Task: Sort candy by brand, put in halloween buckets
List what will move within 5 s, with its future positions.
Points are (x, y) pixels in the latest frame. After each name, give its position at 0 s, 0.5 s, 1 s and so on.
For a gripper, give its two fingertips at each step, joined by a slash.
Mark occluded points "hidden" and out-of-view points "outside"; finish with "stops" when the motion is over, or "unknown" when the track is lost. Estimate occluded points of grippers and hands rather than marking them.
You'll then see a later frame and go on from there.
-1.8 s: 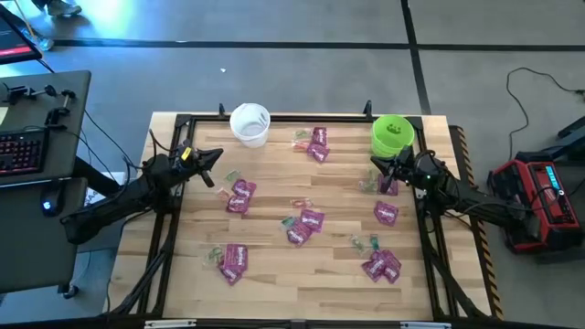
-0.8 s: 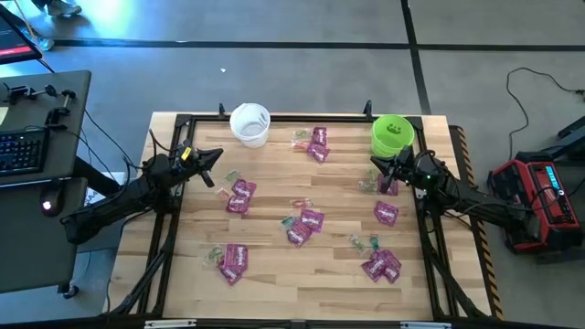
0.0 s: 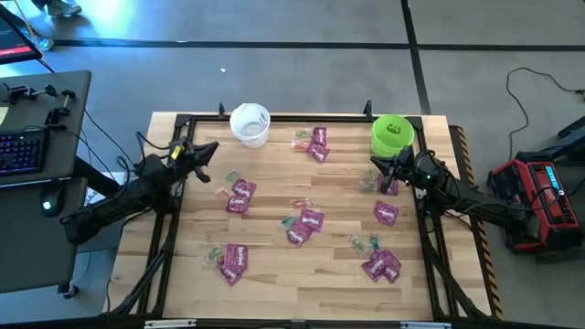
purple candy packet: (238, 205) (238, 205) (238, 205) (238, 205) (238, 205) (238, 205) (238, 207) (240, 209) (246, 209) (264, 189) (284, 146)
robot's left gripper: (218, 142)/(218, 142) (202, 133)/(202, 133) (232, 153)/(232, 153) (240, 184)/(240, 185) (239, 191)/(242, 196) (237, 196)/(239, 202) (236, 202)/(237, 205) (240, 208)/(240, 208) (246, 204)/(246, 204) (264, 183)/(264, 183) (282, 140)/(282, 140)
robot's right gripper: (371, 158)/(371, 158) (371, 158)/(371, 158) (371, 158)/(371, 158) (371, 158)/(371, 158) (371, 158)/(371, 158) (371, 158)/(371, 158) (371, 158)/(371, 158) (371, 158)/(371, 158) (371, 158)/(371, 158) (374, 148)/(374, 148) (375, 140)/(375, 140)

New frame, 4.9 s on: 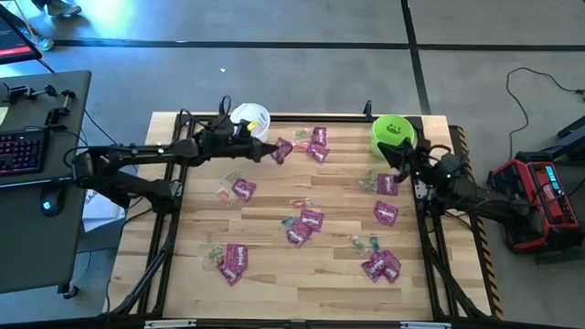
purple candy packet: (282, 151) (290, 134) (295, 124) (299, 122) (300, 123) (338, 112) (373, 114) (386, 127) (388, 134) (389, 139) hidden
robot's left gripper: (280, 146)/(280, 146) (286, 132)/(286, 132) (293, 117)/(293, 117) (296, 121)/(296, 121) stops
robot's right gripper: (377, 143)/(377, 143) (344, 134)/(346, 131) (308, 124)/(311, 119) (300, 119)/(302, 115) (301, 117)/(301, 117) (333, 104)/(333, 104) (392, 111)/(392, 111) (394, 121)/(394, 121) (394, 125)/(394, 125) (392, 136)/(392, 136) (393, 138)/(394, 138)

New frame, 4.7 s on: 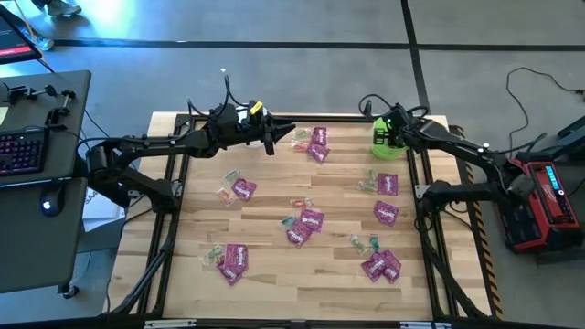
purple candy packet: (386, 213) (386, 213) (386, 213) (386, 213) (386, 214) (386, 214) (387, 216) (388, 219) (383, 217) (384, 196) (389, 163)
robot's right gripper: (393, 138)/(393, 138) (391, 138)/(396, 139) (385, 121)/(392, 120) (366, 153)/(367, 153) (370, 193)/(373, 189) (375, 210)/(382, 200) (377, 217)/(383, 207) (381, 215)/(382, 214) (376, 210)/(376, 210) (364, 183)/(364, 183) (388, 125)/(388, 125)

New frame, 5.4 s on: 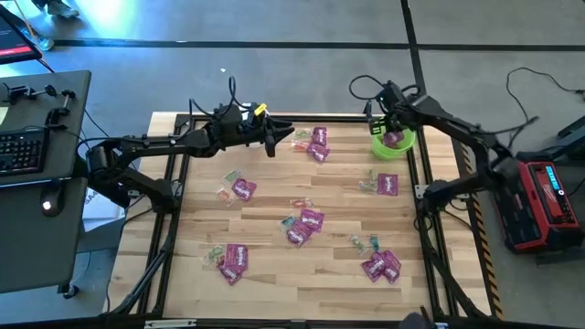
robot's left gripper: (292, 124)/(295, 128) (292, 124)/(294, 128) (292, 127)/(293, 131) (290, 137)/(290, 138) (294, 141)/(294, 141) (293, 139)/(293, 139) (290, 135)/(290, 135) (290, 135)/(290, 135) (291, 138)/(291, 138) (293, 154)/(293, 154) (288, 172)/(288, 172)
robot's right gripper: (390, 126)/(390, 126) (389, 130)/(394, 129) (379, 122)/(384, 120) (339, 160)/(339, 160) (331, 193)/(333, 189) (316, 208)/(322, 198) (319, 220)/(324, 209) (316, 227)/(319, 216) (318, 221)/(318, 221) (308, 221)/(309, 219) (310, 223)/(313, 220)

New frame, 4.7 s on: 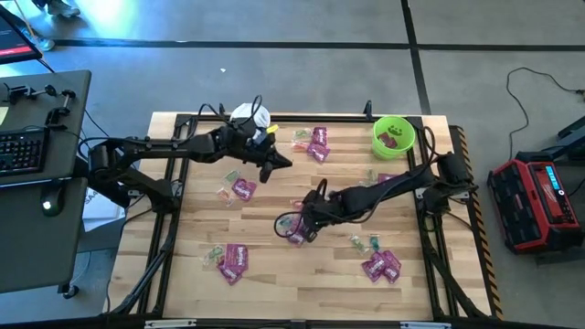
purple candy packet: (309, 219) (309, 220) (310, 221) (310, 221) (310, 220) (322, 210) stops
robot's right gripper: (308, 220)/(311, 217) (308, 220)/(312, 217) (302, 210)/(307, 204) (305, 215)/(310, 206) (307, 215)/(309, 211) (316, 202)/(316, 202) (314, 210)/(316, 202) (313, 212)/(314, 202) (314, 207)/(314, 207) (314, 205)/(314, 205) (318, 212)/(322, 205)

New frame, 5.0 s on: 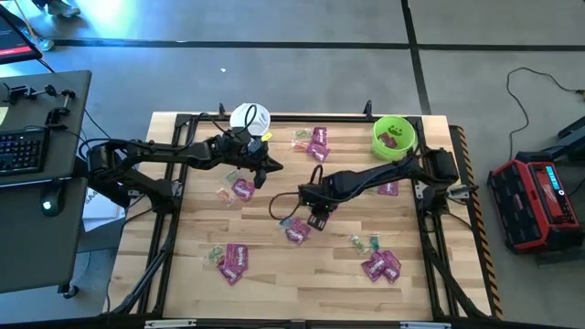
robot's right gripper: (318, 212)/(322, 205) (322, 223)/(327, 213) (315, 222)/(319, 214) (317, 220)/(317, 219) (317, 219)/(317, 219) (329, 215)/(334, 209) (323, 216)/(331, 206) (328, 212)/(328, 212) (324, 207)/(324, 207) (313, 206)/(320, 199) (313, 209)/(323, 198)

